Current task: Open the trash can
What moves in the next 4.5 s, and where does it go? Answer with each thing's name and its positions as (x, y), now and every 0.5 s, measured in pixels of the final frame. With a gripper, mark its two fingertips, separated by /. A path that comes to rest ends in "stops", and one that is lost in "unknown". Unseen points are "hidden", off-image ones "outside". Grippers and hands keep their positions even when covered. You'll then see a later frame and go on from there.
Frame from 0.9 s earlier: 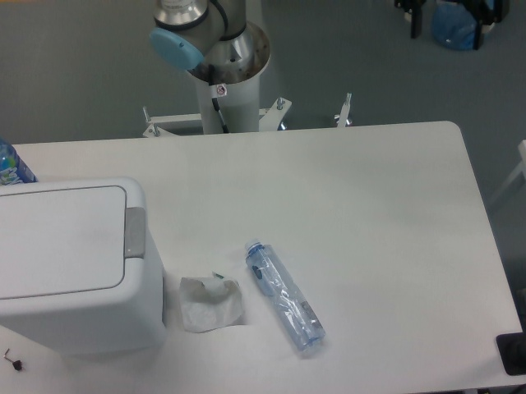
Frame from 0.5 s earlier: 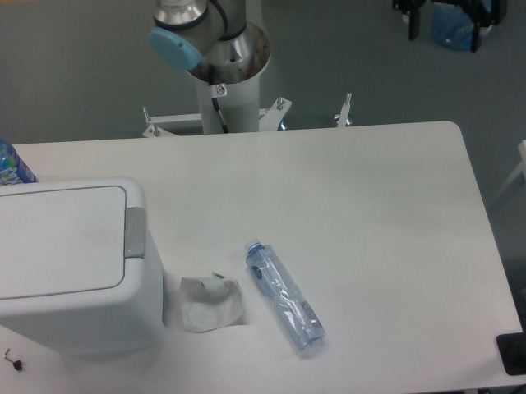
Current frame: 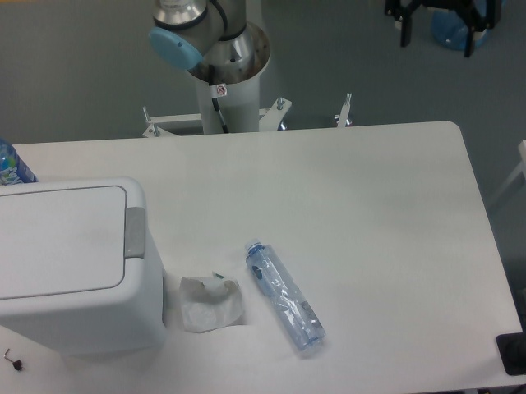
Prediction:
gripper: (469, 52)/(410, 43) (444, 75)/(379, 72) (375, 122)/(311, 119) (304, 178)/(239, 177) (251, 212)/(185, 209) (221, 228)/(155, 224) (209, 235)/(144, 231) (209, 239)/(145, 235) (205, 240)/(141, 236) (205, 240)/(141, 235)

